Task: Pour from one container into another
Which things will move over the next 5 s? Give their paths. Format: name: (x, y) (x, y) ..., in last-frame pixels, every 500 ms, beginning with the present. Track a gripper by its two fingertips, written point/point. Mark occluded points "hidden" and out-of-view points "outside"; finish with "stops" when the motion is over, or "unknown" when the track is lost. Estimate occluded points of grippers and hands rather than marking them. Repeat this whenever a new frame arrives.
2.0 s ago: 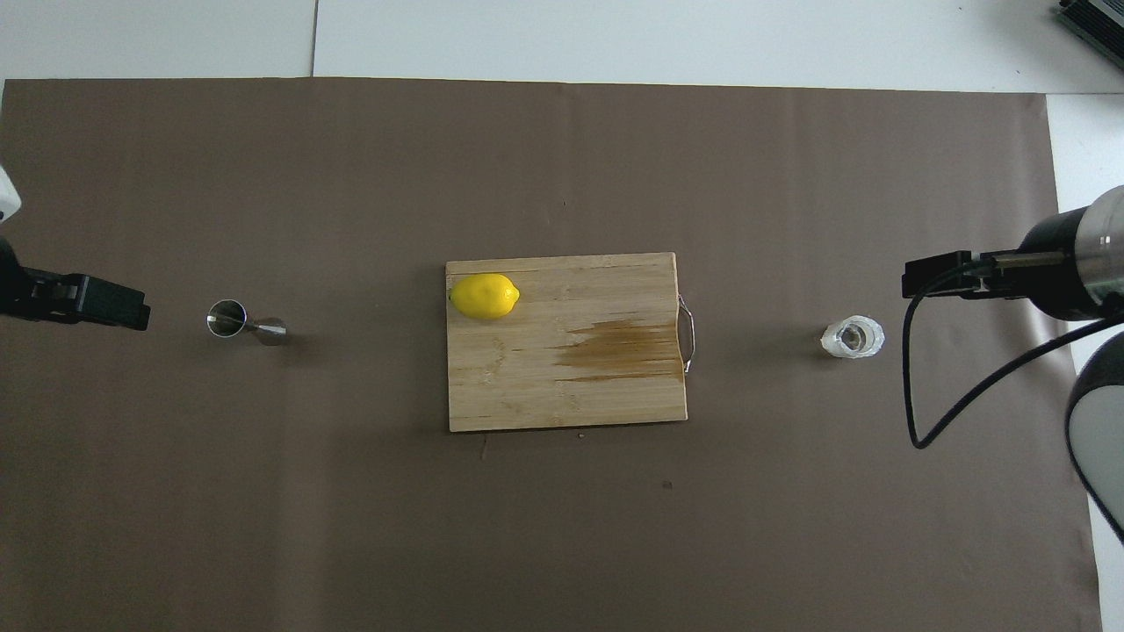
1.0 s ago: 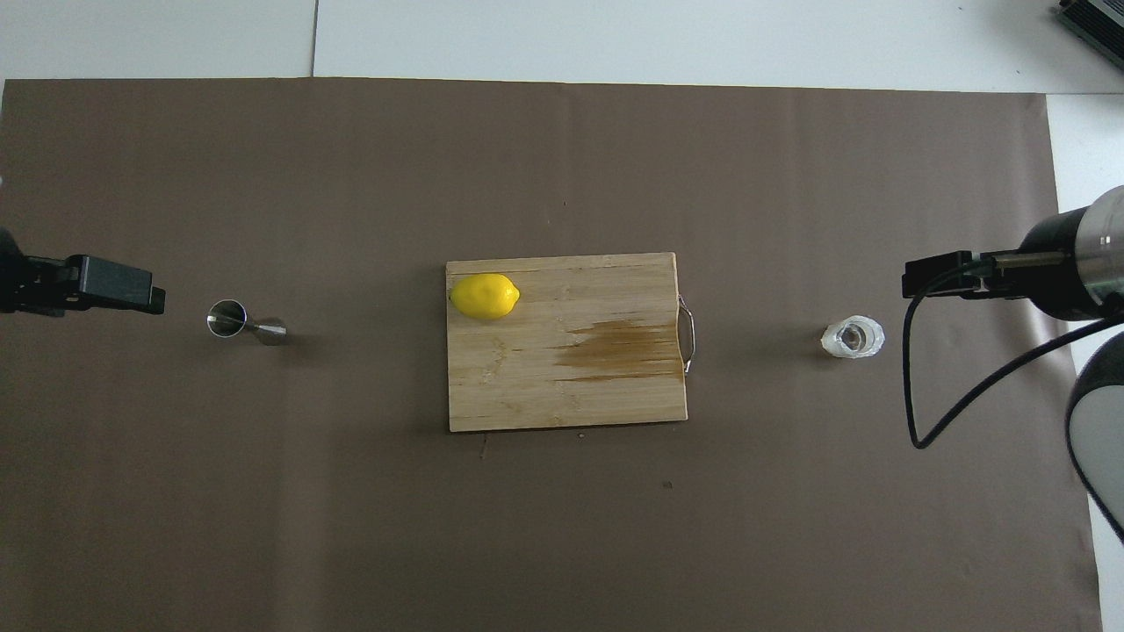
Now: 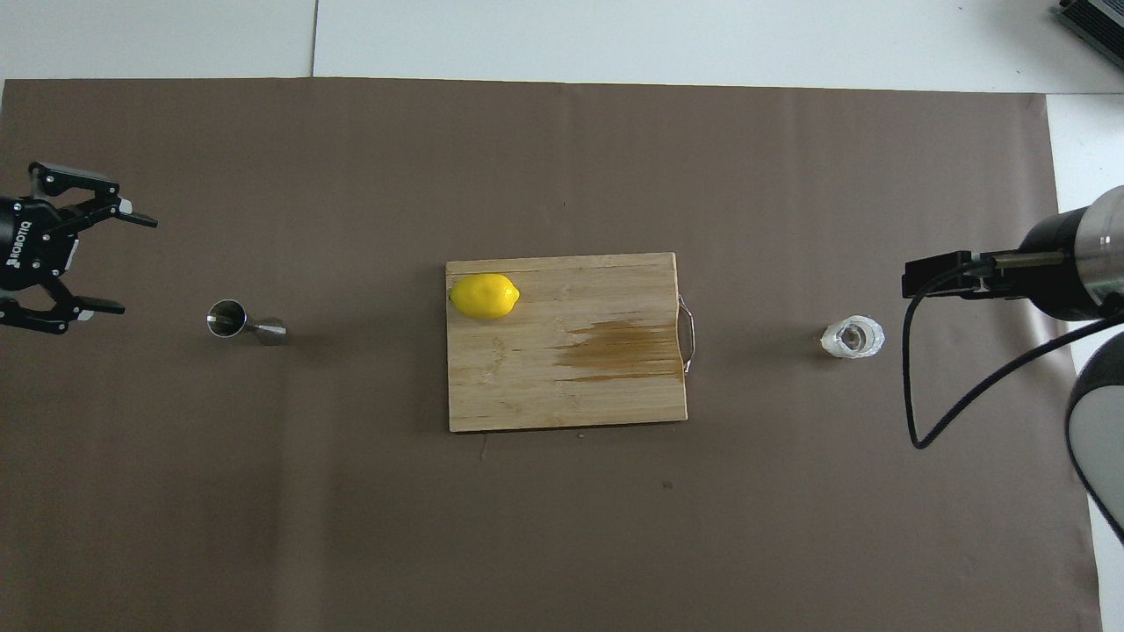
metal jigger: (246, 325) (246, 325) (246, 325) (246, 325) (246, 325) (246, 325) (246, 325) (246, 325) (246, 323) (256, 306) (318, 266)
robot's left gripper: (146, 223)/(113, 301) (157, 234)/(168, 310) (191, 276)/(214, 335) (207, 291)/(232, 347) (209, 289)/(234, 346) (213, 287)/(238, 344) (220, 288)/(243, 342) (222, 293)/(243, 341) (232, 300)/(245, 331) (230, 284)/(243, 316) (292, 244)/(305, 279)

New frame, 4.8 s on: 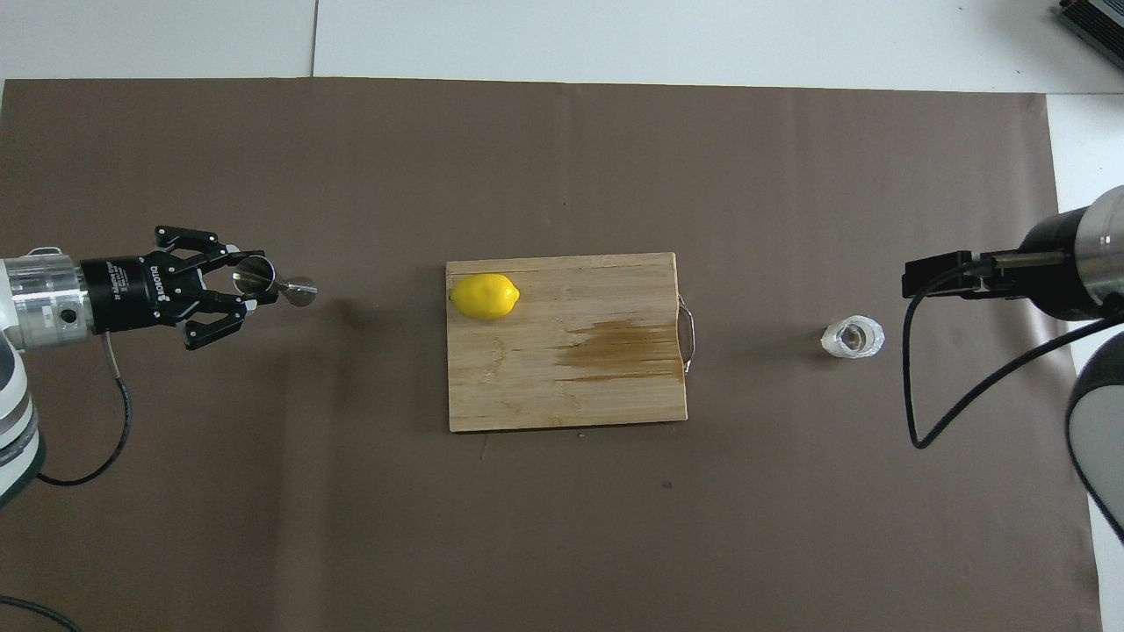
metal jigger: (272, 281) (396, 241) (562, 260) (618, 298) (628, 314) stops
robot's left gripper: (257, 258)/(269, 293) (374, 215)/(389, 248) (566, 242)/(591, 271) (618, 279)/(644, 307) (623, 296)/(649, 322) (609, 282)/(655, 327) (547, 211)/(596, 271) (474, 159)/(506, 235) (403, 127)/(405, 213) (367, 183)/(309, 232) (251, 210)/(177, 228)
robot's right gripper: (1004, 286)/(909, 285) (1004, 286)/(909, 285) (1004, 286)/(909, 285) (1004, 286)/(909, 285) (1003, 299)/(908, 299) (1024, 299)/(929, 296) (1032, 316)/(948, 337) (986, 317)/(944, 383) (921, 330)/(920, 400) (882, 317)/(890, 380) (860, 318)/(866, 379)

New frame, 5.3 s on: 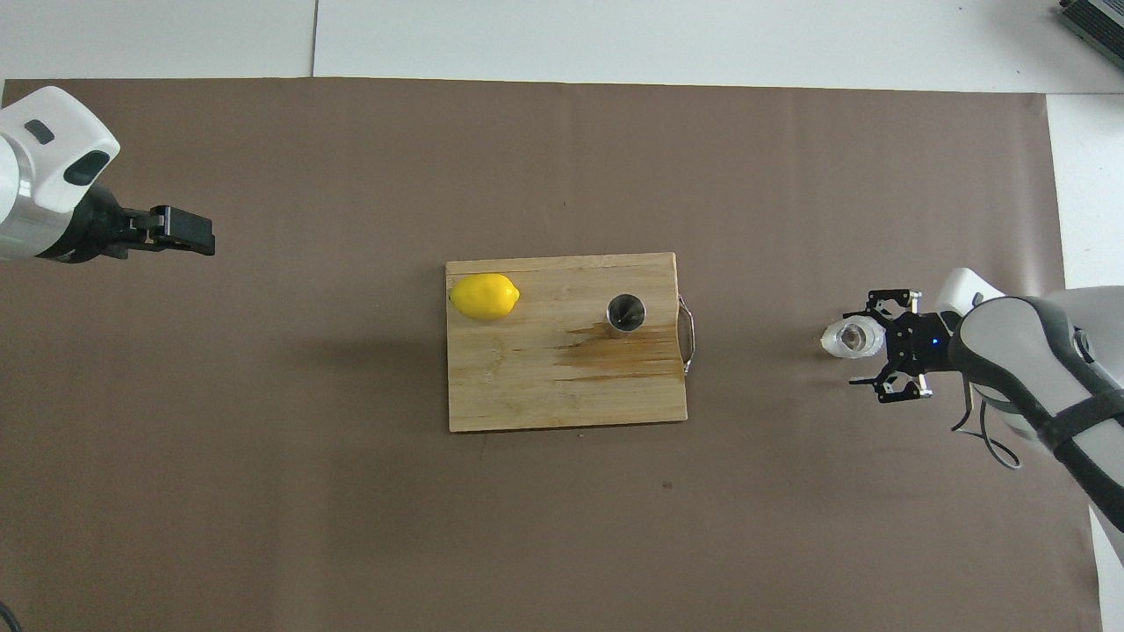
small clear glass: (852, 337) (852, 342) (843, 316) (800, 298) (749, 282) (697, 275) hidden hidden (680, 284) (676, 288) (670, 291)
robot's left gripper: (208, 241)/(127, 246) (176, 287)/(82, 285) (175, 291)/(78, 287) (175, 304)/(80, 303) (170, 318)/(74, 316) stops
robot's right gripper: (845, 317)/(851, 377) (838, 326)/(840, 359) (830, 301)/(830, 334) (799, 285)/(796, 319) (745, 272)/(738, 307) (708, 262)/(701, 298) (674, 257)/(673, 294) (673, 263)/(676, 301) (674, 268)/(680, 305) (665, 271)/(674, 307) (664, 268)/(675, 304)

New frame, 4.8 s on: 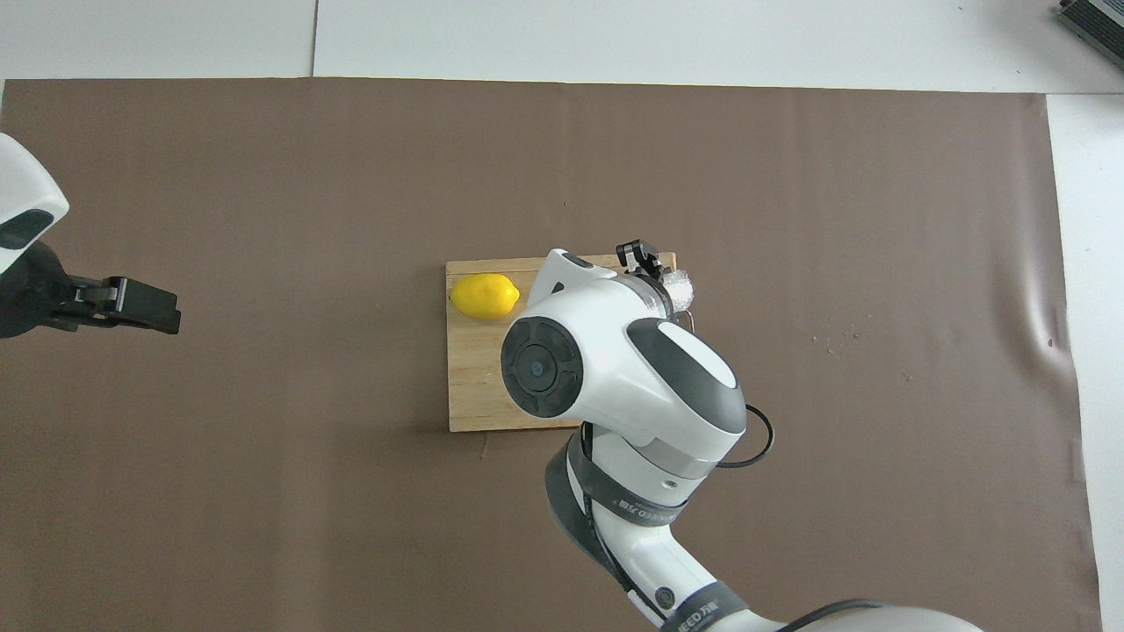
small clear glass: (669, 291) (671, 290) (673, 293) (676, 295) (684, 294) (678, 298) hidden (724, 286) (752, 289) (806, 306) (850, 332)
robot's right gripper: (661, 271)/(672, 307) (664, 268)/(675, 304) (664, 275)/(676, 312) (668, 274)/(678, 311) (677, 275)/(684, 313) (673, 282)/(677, 320) (694, 273)/(694, 311) (724, 272)/(725, 308) (755, 276)/(757, 310) (796, 289)/(798, 322) (843, 317)/(846, 349)

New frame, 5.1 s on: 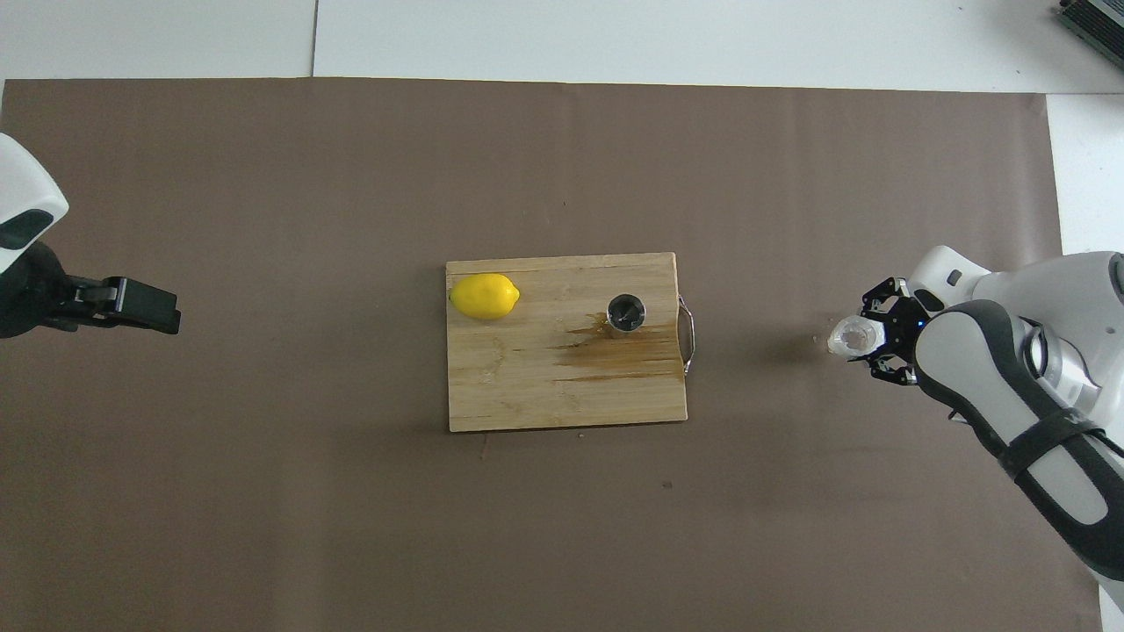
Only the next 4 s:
robot's right gripper: (846, 321)/(850, 353) (854, 320)/(860, 368) (873, 297)/(876, 360) (917, 251)/(905, 319) (922, 207)/(879, 268) (956, 208)/(886, 237) (974, 250)/(894, 252) (1029, 269)/(936, 256) (1020, 261)/(927, 250)

